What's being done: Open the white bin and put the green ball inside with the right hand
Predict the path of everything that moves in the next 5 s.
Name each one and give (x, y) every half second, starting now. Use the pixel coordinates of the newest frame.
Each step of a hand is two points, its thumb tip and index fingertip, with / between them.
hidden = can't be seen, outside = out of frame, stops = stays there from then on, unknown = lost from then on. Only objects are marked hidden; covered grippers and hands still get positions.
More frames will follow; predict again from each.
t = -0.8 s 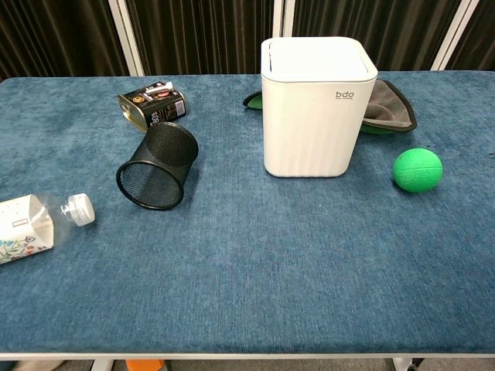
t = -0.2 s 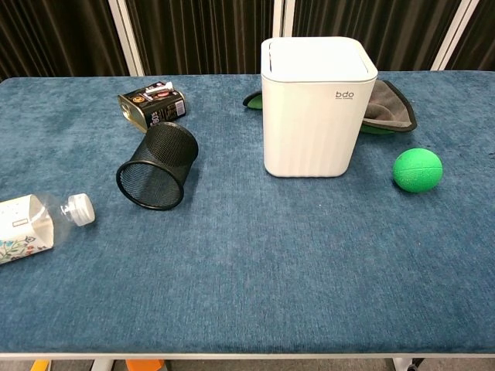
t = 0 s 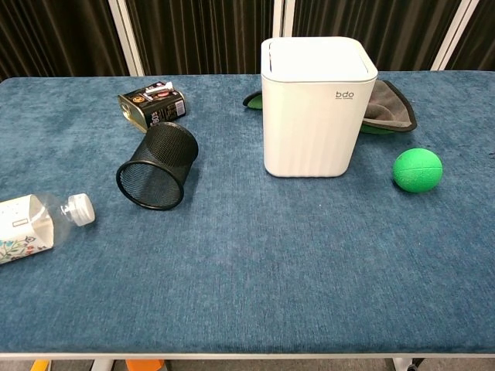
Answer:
green ball: (417, 170) (417, 170) (417, 170) (417, 170) (417, 170) (417, 170) (419, 171) (434, 162) (394, 63) (370, 4) hidden
white bin with hinged lid: (315, 105) (315, 105) (315, 105) (315, 96) (315, 89) stops
right robot hand: outside (418, 123)/(369, 25) (357, 128)/(324, 58) (385, 103)/(357, 26) (418, 106)/(390, 24) (445, 206)/(399, 133) (428, 206)/(398, 151) (431, 187)/(403, 152) (385, 91)/(362, 57) (369, 40)/(348, 0) (386, 49)/(364, 0)

